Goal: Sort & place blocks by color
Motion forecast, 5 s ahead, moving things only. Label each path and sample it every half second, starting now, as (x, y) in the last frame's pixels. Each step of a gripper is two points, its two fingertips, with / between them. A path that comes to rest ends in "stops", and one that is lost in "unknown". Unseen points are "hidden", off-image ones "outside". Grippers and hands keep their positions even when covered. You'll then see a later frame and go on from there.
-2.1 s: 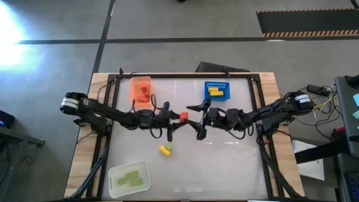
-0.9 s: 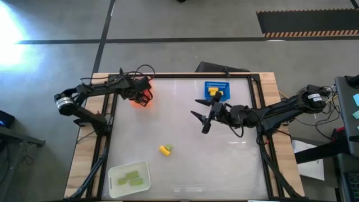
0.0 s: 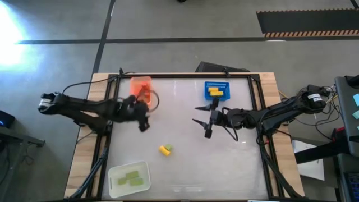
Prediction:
robot's left gripper: (146, 108)/(150, 114) (150, 132)/(150, 140) (147, 129)/(148, 137) (150, 131)/(151, 139) (154, 134)/(154, 141) (157, 138)/(157, 146) (163, 144)/(162, 152) (164, 145)/(163, 152) (163, 144)/(162, 152) (165, 144)/(164, 152) (170, 145)/(169, 153)
robot's right gripper: (192, 118)/(195, 108) (195, 126)/(195, 118) stops

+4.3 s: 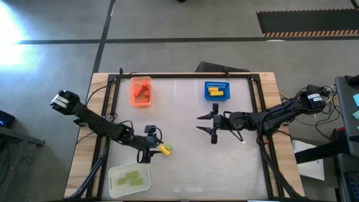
robot's left gripper: (163, 144)/(162, 152) (167, 146)/(166, 154) (170, 145)/(169, 152) (170, 144)/(169, 152) (170, 144)/(169, 152) (166, 141)/(165, 149) (157, 134)/(156, 142) stops
robot's right gripper: (196, 127)/(196, 119) (196, 127)/(196, 120) (196, 127)/(196, 120) (196, 127)/(196, 120) (196, 128)/(196, 120) (186, 139)/(186, 131) (177, 152)/(175, 145) (173, 156)/(170, 146) (170, 150)/(167, 139) stops

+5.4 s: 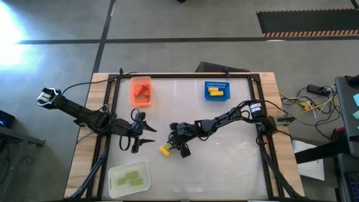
green block: (168, 146) (169, 136) (170, 129) (171, 132) (171, 132) (170, 133) (168, 135) (163, 140) hidden hidden (140, 171)
yellow cylinder block: (164, 151) (168, 148) (171, 144) (176, 140) (180, 136) hidden hidden hidden (198, 119) (198, 120) (194, 121)
robot's left gripper: (156, 132)/(155, 140) (156, 129)/(156, 137) (164, 129)/(164, 137) (170, 127)/(170, 135) (171, 129)/(171, 137) (171, 131)/(170, 135) (169, 131)/(169, 136) (155, 146)/(155, 151) (140, 173)/(140, 177) (141, 171)/(141, 180) (154, 149)/(153, 158)
robot's right gripper: (169, 148)/(167, 143) (170, 141)/(169, 137) (171, 130)/(171, 125) (172, 133)/(171, 130) (172, 132)/(172, 129) (171, 132)/(171, 129) (171, 129)/(172, 122) (179, 118)/(182, 110) (179, 117)/(182, 110) (180, 121)/(182, 113) (184, 125)/(187, 118)

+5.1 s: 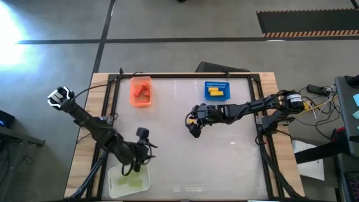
yellow cylinder block: (193, 121) hidden hidden hidden hidden hidden hidden hidden (221, 91) hidden hidden
robot's left gripper: (157, 148)/(155, 156) (156, 130)/(156, 133) (152, 119)/(152, 122) (153, 120)/(153, 123) (152, 120)/(153, 123) (149, 118)/(150, 121) (150, 119)/(150, 121) (150, 119)/(150, 121) (150, 119)/(150, 121) (146, 119)/(146, 121) (142, 118)/(142, 120)
robot's right gripper: (185, 125)/(188, 119) (186, 119)/(191, 113) (190, 123)/(195, 117) (192, 124)/(195, 120) (194, 122)/(196, 119) (206, 101)/(207, 98) (216, 91)/(217, 88) (216, 91)/(218, 88) (215, 92)/(218, 87) (204, 91)/(207, 86) (202, 107)/(203, 101)

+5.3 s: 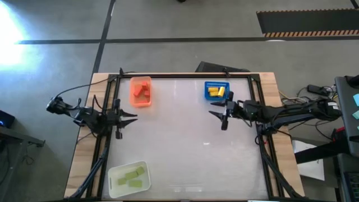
robot's right gripper: (208, 111)/(210, 104) (216, 116)/(217, 109) (222, 117)/(222, 110) (228, 115)/(228, 110) (233, 115)/(233, 112) (227, 118)/(227, 115) stops

